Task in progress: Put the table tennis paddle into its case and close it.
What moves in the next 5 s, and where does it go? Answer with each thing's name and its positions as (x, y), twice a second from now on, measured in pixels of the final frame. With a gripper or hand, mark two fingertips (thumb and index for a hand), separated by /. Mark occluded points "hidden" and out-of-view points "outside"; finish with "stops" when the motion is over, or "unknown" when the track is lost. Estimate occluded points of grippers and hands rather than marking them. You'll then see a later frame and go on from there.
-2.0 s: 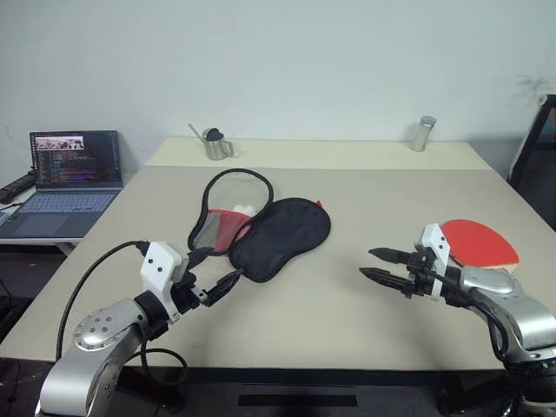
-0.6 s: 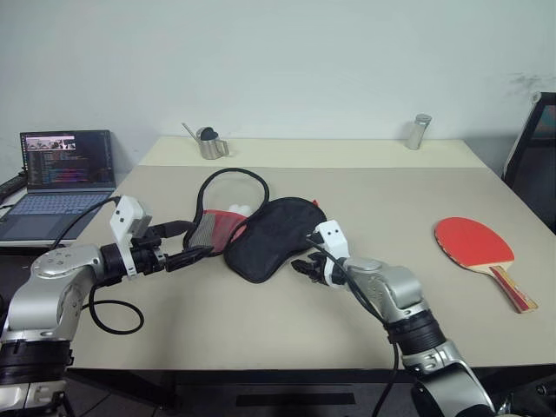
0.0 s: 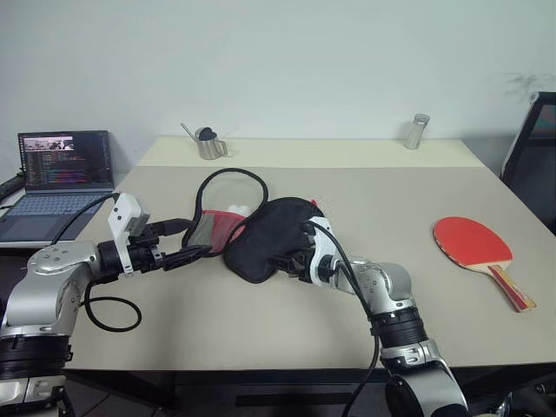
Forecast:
red and black paddle case: (255, 226) (253, 225) (259, 225) (279, 229) (304, 240) (318, 244) (330, 240) (340, 237) stops
white plush zipper charm: (239, 212) (239, 212) (240, 212) (238, 214) (254, 217) (266, 217) (278, 215) (287, 214) stops
left gripper: (195, 223)/(213, 248) (195, 222)/(214, 247) (201, 209)/(219, 235) (230, 205)/(245, 235) (245, 206)/(259, 236) (254, 203)/(268, 234) (261, 201)/(273, 231) (266, 199)/(277, 229) (268, 201)/(279, 232) (319, 221)/(326, 256) (328, 219)/(334, 255)
right gripper: (285, 253)/(268, 260) (275, 255)/(261, 260) (291, 251)/(286, 254) (325, 247)/(321, 249) (364, 248)/(362, 251) (380, 250)/(377, 252) (390, 244)/(388, 247) (399, 239)/(394, 242) (430, 224)/(406, 224) (502, 249)/(470, 255) (513, 274)/(480, 275)

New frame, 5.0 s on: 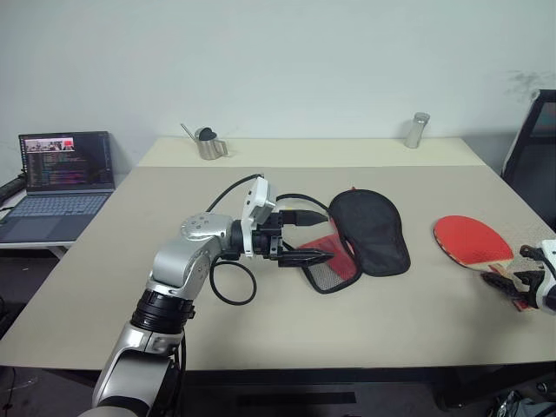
red table tennis paddle: (480, 251) (475, 247) (469, 241) (431, 207) (376, 208) (361, 218) (365, 217) (370, 220) (364, 221) (365, 223) (368, 223)
left gripper: (328, 219)/(334, 255) (309, 213)/(317, 247) (285, 205)/(297, 237) (267, 208)/(281, 237) (265, 210)/(278, 239) (267, 210)/(281, 240) (267, 210)/(281, 240) (267, 209)/(281, 240) (267, 209)/(281, 240) (261, 213)/(276, 241) (247, 222)/(264, 243)
right gripper: (513, 274)/(480, 275) (502, 270)/(477, 272) (489, 262)/(471, 265) (447, 230)/(434, 232) (392, 231)/(380, 233) (377, 241)/(366, 242) (381, 240)/(369, 242) (386, 242)/(374, 245) (380, 242)/(365, 244) (380, 232)/(357, 241) (381, 213)/(354, 241)

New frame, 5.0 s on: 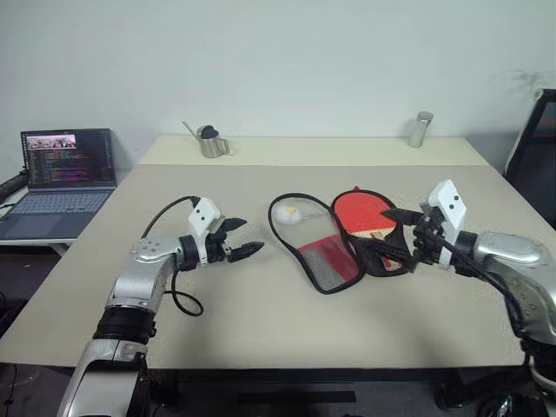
red and black paddle case: (341, 237) (341, 237) (360, 225) (368, 222) (373, 220) (374, 220) (374, 219) (375, 227) (373, 228) stops
left gripper: (247, 222)/(264, 243) (260, 227)/(279, 245) (310, 196)/(329, 216) (343, 193)/(363, 211) (359, 189)/(381, 205) (364, 181)/(392, 196) (359, 208)/(383, 226) (366, 197)/(389, 217) (329, 185)/(347, 208) (301, 187)/(317, 212) (273, 188)/(287, 216)
right gripper: (381, 213)/(354, 241) (384, 214)/(366, 249) (402, 208)/(384, 243) (417, 200)/(395, 231) (421, 197)/(398, 228) (436, 175)/(408, 203) (433, 182)/(406, 210) (437, 186)/(408, 209) (428, 203)/(400, 215) (418, 217)/(392, 224) (408, 230)/(385, 233)

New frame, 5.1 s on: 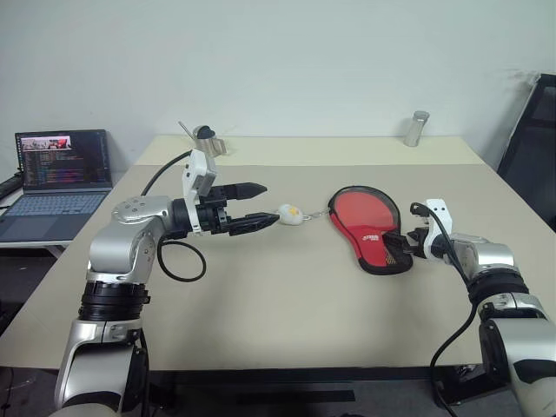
red table tennis paddle: (367, 222) (346, 225) (323, 228) (295, 239) (282, 256) (293, 267) (301, 278) (308, 287) stops
red and black paddle case: (369, 228) (348, 231) (324, 234) (297, 245) (282, 263) (294, 276) (303, 287) (311, 297) (309, 295) stops
white plush zipper charm: (290, 215) (280, 217) (267, 219) (244, 226) (230, 236) (239, 236) (243, 240) (242, 243) stops
left gripper: (268, 189)/(281, 216) (259, 211)/(269, 239) (247, 237)/(254, 267) (238, 263)/(242, 296) (232, 288)/(234, 326) (224, 284)/(223, 321) (231, 289)/(227, 329) (235, 290)/(229, 330) (232, 292)/(228, 332) (228, 294)/(228, 334) (233, 279)/(233, 318)
right gripper: (406, 233)/(383, 235) (380, 236)/(362, 238) (348, 241)/(337, 243) (317, 251)/(310, 253) (304, 269)/(297, 272) (313, 281)/(306, 283) (323, 293)/(316, 296) (333, 310)/(325, 313) (331, 301)/(314, 304) (330, 291)/(303, 296) (350, 281)/(322, 290)

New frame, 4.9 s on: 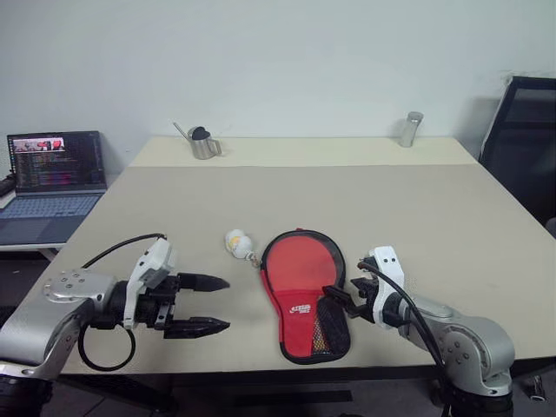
left gripper: (230, 285)/(230, 324) (244, 253)/(245, 293) (247, 255)/(247, 294) (241, 276)/(238, 317) (240, 280)/(236, 322) (241, 280)/(236, 322) (237, 278)/(238, 316) (210, 230)/(229, 253) (233, 221)/(255, 235) (242, 232)/(265, 247) (242, 234)/(260, 245)
right gripper: (350, 280)/(322, 288) (347, 288)/(321, 298) (340, 294)/(324, 300) (332, 301)/(320, 306) (331, 306)/(317, 311) (333, 308)/(314, 314) (361, 259)/(336, 280) (304, 262)/(282, 288) (296, 259)/(274, 285) (298, 257)/(275, 281) (301, 265)/(277, 289)

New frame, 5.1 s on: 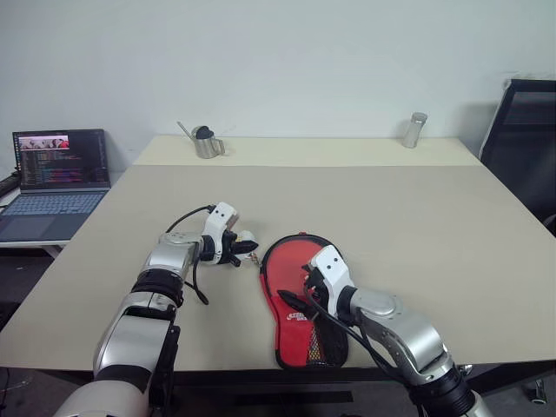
white plush zipper charm: (242, 244) (255, 234) (270, 223) (280, 215) hidden hidden hidden (333, 240) stops
white handheld controller: hidden hidden hidden hidden hidden (14, 176) (15, 218) hidden hidden hidden hidden
left gripper: (242, 235)/(259, 245) (254, 228)/(269, 238) (271, 218)/(284, 228) (286, 209)/(296, 220) (312, 207)/(318, 218) (334, 217)/(336, 228) (339, 227)/(342, 241) (334, 201)/(338, 228) (301, 191)/(306, 222) (278, 218)/(283, 246) (298, 258)/(302, 289)
right gripper: (301, 267)/(277, 291) (302, 272)/(278, 295) (308, 273)/(284, 293) (316, 277)/(293, 293) (321, 283)/(299, 298) (324, 286)/(301, 300) (323, 286)/(301, 300) (319, 284)/(296, 299) (329, 274)/(305, 289) (351, 249)/(324, 264) (367, 227)/(343, 241)
human hand: outside outside outside outside outside (21, 153)/(41, 168) (28, 199)/(51, 209) outside outside outside outside

